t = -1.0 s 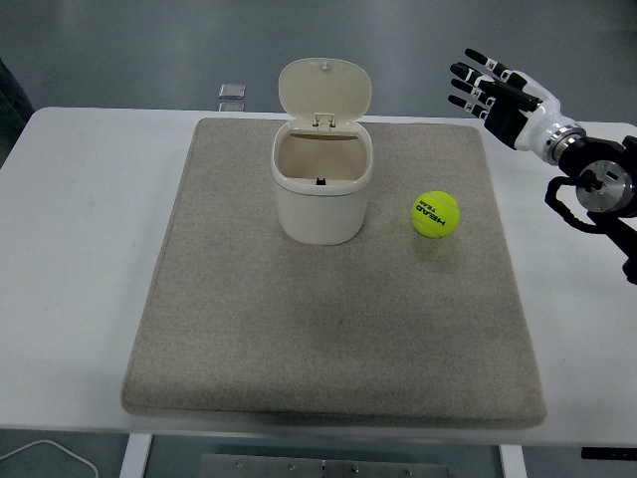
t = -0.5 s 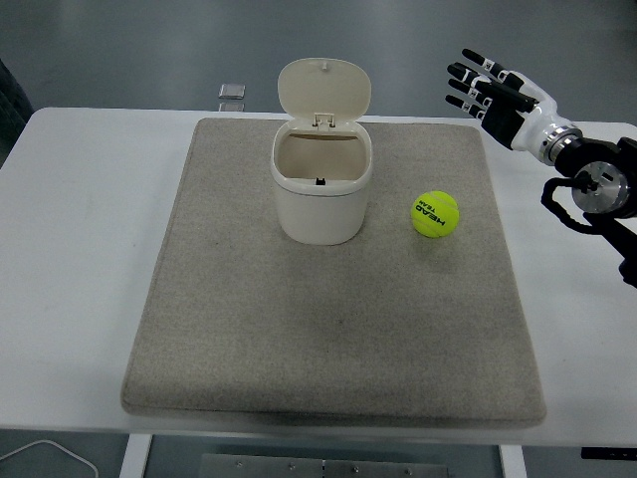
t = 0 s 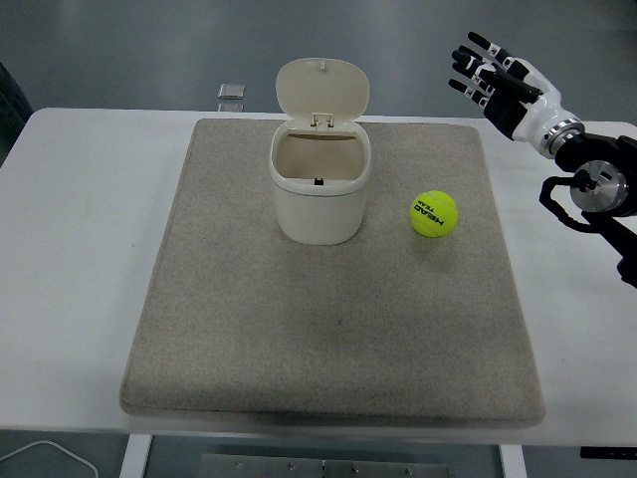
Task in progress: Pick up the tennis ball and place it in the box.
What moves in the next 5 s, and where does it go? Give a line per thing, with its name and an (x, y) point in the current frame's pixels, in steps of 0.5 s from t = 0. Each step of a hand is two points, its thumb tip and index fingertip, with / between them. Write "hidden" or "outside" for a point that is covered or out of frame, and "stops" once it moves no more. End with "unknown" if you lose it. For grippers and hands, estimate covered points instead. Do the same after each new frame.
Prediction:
yellow tennis ball: (435, 214) (435, 214) (435, 214) (435, 214) (435, 214) (435, 214) (435, 214) (435, 214) (436, 215) (439, 206) (431, 183)
black and white robot hand: (453, 55)/(469, 35) (429, 65)/(446, 33) (421, 81)/(436, 37) (427, 90)/(435, 30) (430, 161)/(417, 95) (440, 202)/(409, 140) (439, 228)/(405, 169) (435, 239)/(402, 187) (434, 241)/(408, 204) (434, 232)/(411, 198) (427, 211)/(400, 175)

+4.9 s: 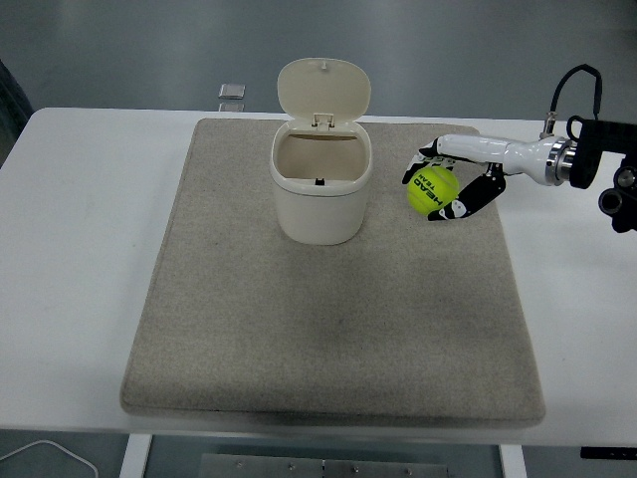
yellow tennis ball: (433, 190) (424, 162) (391, 148) (346, 141) (329, 133) (329, 132) (328, 155) (333, 182) (340, 185) stops
black and white robot hand: (429, 217)/(403, 182) (422, 192)/(391, 152) (389, 179)/(356, 137) (343, 173)/(311, 130) (325, 163)/(296, 121) (323, 162)/(296, 119) (326, 167)/(293, 116) (332, 168)/(295, 113) (368, 167)/(329, 114) (415, 161)/(390, 113) (428, 145)/(422, 107)

